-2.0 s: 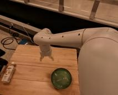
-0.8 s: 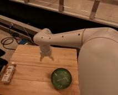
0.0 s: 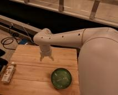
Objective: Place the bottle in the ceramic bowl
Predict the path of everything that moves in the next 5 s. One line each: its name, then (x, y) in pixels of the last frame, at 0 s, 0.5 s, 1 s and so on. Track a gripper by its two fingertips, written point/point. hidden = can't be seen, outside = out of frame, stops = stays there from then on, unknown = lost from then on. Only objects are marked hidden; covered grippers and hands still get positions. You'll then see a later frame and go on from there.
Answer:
robot's right gripper: (42, 61)/(53, 60) (37, 58)/(48, 55) (23, 56)/(34, 52) (20, 57)/(32, 52) (21, 58)/(33, 54) (10, 61)/(22, 55) (2, 63)/(15, 57) (5, 65)/(17, 59) (3, 71)/(16, 66) (2, 72)/(15, 67) (1, 72)/(14, 67)

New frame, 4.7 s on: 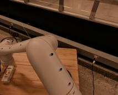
white labeled plastic bottle: (8, 73) (8, 73) (8, 73) (9, 73) (10, 73) (9, 72) (10, 70) (13, 67) (22, 65) (26, 64) (30, 61)
robot's right gripper: (2, 72)/(15, 67) (2, 72)/(14, 67) (3, 72)/(15, 67) (3, 73)/(15, 68) (3, 76)/(15, 70) (5, 74)/(11, 71) (7, 70)/(8, 70) (11, 65)/(12, 65) (22, 62)/(23, 62) (26, 63)/(27, 62) (28, 60)/(29, 60)

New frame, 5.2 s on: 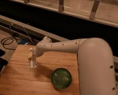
white labeled plastic bottle: (32, 59) (43, 58) (49, 59) (51, 59) (54, 62) (57, 65) (60, 66) (62, 67) (63, 68) (64, 69) (61, 73)
robot's right gripper: (32, 58)/(33, 57) (43, 56)/(44, 56) (51, 56)/(52, 56) (52, 57)/(53, 57) (58, 61)/(59, 62) (58, 62)/(59, 62) (60, 63)/(61, 63) (64, 66)/(64, 66) (61, 65)/(67, 67) (58, 64)/(70, 68) (58, 64)/(70, 68)

